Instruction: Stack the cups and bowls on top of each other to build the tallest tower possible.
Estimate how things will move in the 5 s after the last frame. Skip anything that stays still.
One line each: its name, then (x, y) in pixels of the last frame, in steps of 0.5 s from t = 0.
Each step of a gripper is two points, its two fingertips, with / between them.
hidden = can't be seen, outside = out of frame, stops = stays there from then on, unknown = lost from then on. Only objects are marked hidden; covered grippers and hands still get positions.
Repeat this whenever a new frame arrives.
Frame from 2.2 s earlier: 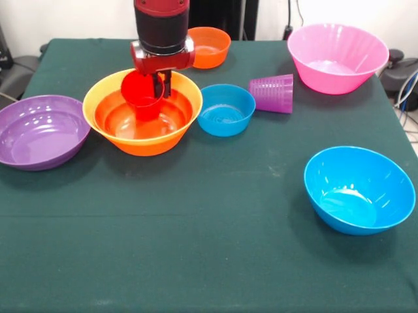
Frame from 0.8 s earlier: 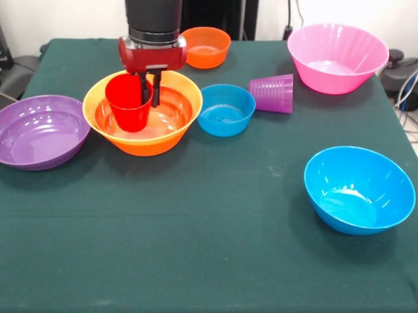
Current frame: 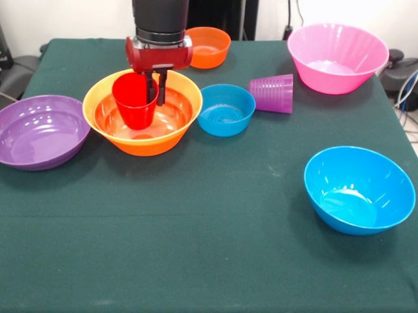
gripper: (159, 104)/(159, 104) (171, 100)/(149, 102) (169, 96)/(146, 98) (172, 93)/(148, 94) (169, 72)/(144, 73) (163, 81)/(136, 82) (206, 136)/(177, 141) (262, 163)/(233, 170) (292, 169)/(262, 178) (304, 173)/(271, 183) (323, 184)/(290, 195)

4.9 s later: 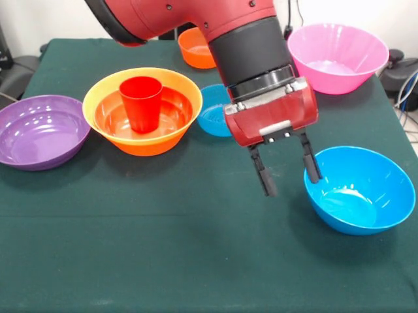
large blue bowl: (359, 190) (359, 190) (362, 189) (364, 188) (364, 188) (365, 189) (367, 195) (343, 168) (261, 91) (202, 39) (210, 35)
gripper: (315, 181)/(282, 191) (345, 191)/(313, 201) (353, 195)/(324, 204) (356, 200)/(327, 209) (351, 205)/(322, 213) (324, 212)/(319, 213) (326, 210)/(326, 210) (301, 183)/(301, 183) (223, 114)/(223, 114) (167, 60)/(167, 60) (186, 60)/(186, 60)

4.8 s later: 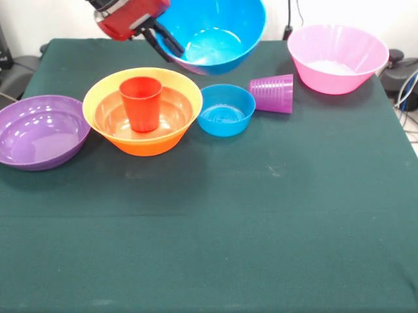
large blue bowl: (210, 30) (207, 46) (165, 56) (149, 55) (150, 56) (159, 59) (166, 61) (165, 62) (164, 63) (159, 62) (154, 59)
gripper: (180, 55)/(180, 55) (182, 70)/(182, 70) (142, 74)/(142, 74) (125, 70)/(125, 70) (132, 72)/(132, 72) (142, 75)/(142, 75) (149, 78)/(149, 78) (143, 82)/(143, 82) (140, 83)/(140, 83) (136, 82)/(136, 82) (132, 79)/(132, 79)

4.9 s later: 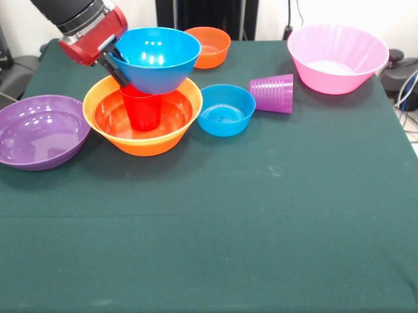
red cup: (142, 103) (142, 103) (142, 103) (142, 103) (140, 104) (136, 102) (138, 97) (139, 96) (142, 95) (146, 94) (149, 93)
large blue bowl: (154, 59) (150, 60) (145, 61) (140, 64) (131, 64) (120, 62) (119, 57) (122, 56) (127, 55) (134, 54) (138, 55)
gripper: (132, 79)/(132, 79) (128, 79)/(128, 79) (122, 82)/(122, 82) (113, 85)/(113, 85) (102, 78)/(83, 93) (92, 75)/(73, 89) (87, 67)/(68, 82) (77, 51)/(57, 66) (83, 38)/(62, 54) (144, 37)/(124, 55) (213, 61)/(191, 78)

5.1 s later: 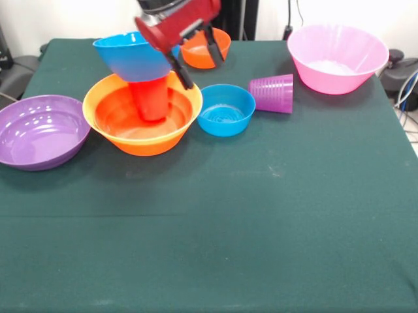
large blue bowl: (139, 55) (135, 54) (130, 55) stops
gripper: (220, 64)/(198, 81) (247, 82)/(225, 98) (257, 113)/(237, 127) (245, 118)/(225, 132) (237, 117)/(218, 131) (245, 121)/(226, 135) (252, 119)/(235, 134) (251, 109)/(235, 124) (244, 108)/(229, 123) (233, 112)/(219, 126) (229, 113)/(215, 128)

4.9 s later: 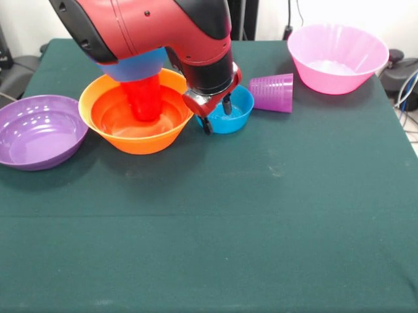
large blue bowl: (129, 53) (129, 53) (129, 53) (129, 54) (131, 53) (137, 52) (135, 53) (133, 53) (128, 54) (122, 56) (117, 57)
small blue bowl: (224, 107) (224, 107) (224, 107) (224, 107) (224, 107) (224, 107) (240, 106) (239, 108) (247, 118) (255, 127) (240, 130)
purple ribbed cup: (272, 93) (272, 93) (272, 93) (272, 93) (272, 93) (272, 93) (291, 83) (286, 84) (271, 85) (245, 84) (226, 84)
gripper: (229, 113)/(215, 128) (229, 113)/(215, 128) (229, 113)/(215, 128) (230, 113)/(216, 127) (230, 113)/(217, 127) (228, 115)/(218, 126) (222, 121)/(222, 121) (222, 122)/(222, 122) (236, 134)/(236, 134) (244, 142)/(244, 142) (228, 140)/(228, 140)

